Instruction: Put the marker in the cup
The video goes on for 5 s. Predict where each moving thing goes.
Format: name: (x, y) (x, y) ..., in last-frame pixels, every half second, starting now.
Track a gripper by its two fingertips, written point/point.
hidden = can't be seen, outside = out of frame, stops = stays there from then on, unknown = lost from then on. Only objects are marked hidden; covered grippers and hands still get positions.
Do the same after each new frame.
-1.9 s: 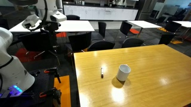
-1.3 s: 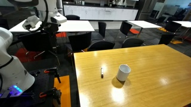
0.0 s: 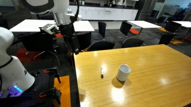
gripper: (78, 54)/(71, 50) (86, 56)/(76, 54) (91, 59)/(81, 57) (94, 62)/(83, 61) (95, 64)/(85, 62) (95, 66)/(85, 64) (101, 66)/(90, 64) (104, 68)/(94, 66) (105, 71)/(95, 69) (105, 72)/(95, 70) (104, 73)/(96, 72)

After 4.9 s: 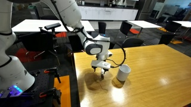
white marker with black cap: (102, 73) (102, 73) (101, 73) (100, 71) (101, 67) (100, 63) (103, 59) (107, 59) (111, 60) (114, 61) (117, 62)
gripper: (104, 73)/(96, 71) (104, 73)/(96, 72) (103, 73)/(97, 72) (101, 73)/(99, 73) (102, 69)/(100, 69) (102, 64)/(100, 64) (103, 61)/(102, 60) (108, 60)/(106, 60) (113, 61)/(111, 61) (115, 62)/(113, 63) (116, 63)/(114, 63)

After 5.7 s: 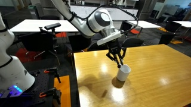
white marker with black cap: (120, 63) (122, 63) (124, 64) (125, 65) (125, 66) (126, 65) (127, 66) (127, 67) (127, 68) (126, 71) (124, 74)
gripper: (122, 65)/(119, 65) (126, 64)/(123, 65) (126, 64)/(124, 65) (126, 67)/(124, 67) (126, 67)/(124, 68) (127, 66)/(125, 67) (129, 66)/(126, 67) (129, 68)/(126, 68) (129, 68)/(126, 69) (130, 67)/(126, 68) (135, 63)/(124, 66)

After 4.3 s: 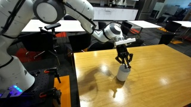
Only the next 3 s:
white marker with black cap: (127, 68) (124, 74) stops
gripper: (129, 68)/(127, 69) (132, 65)/(124, 67) (137, 60)/(125, 63) (136, 56)/(122, 60) (126, 56)/(113, 57) (116, 53)/(106, 51) (111, 53)/(103, 50)

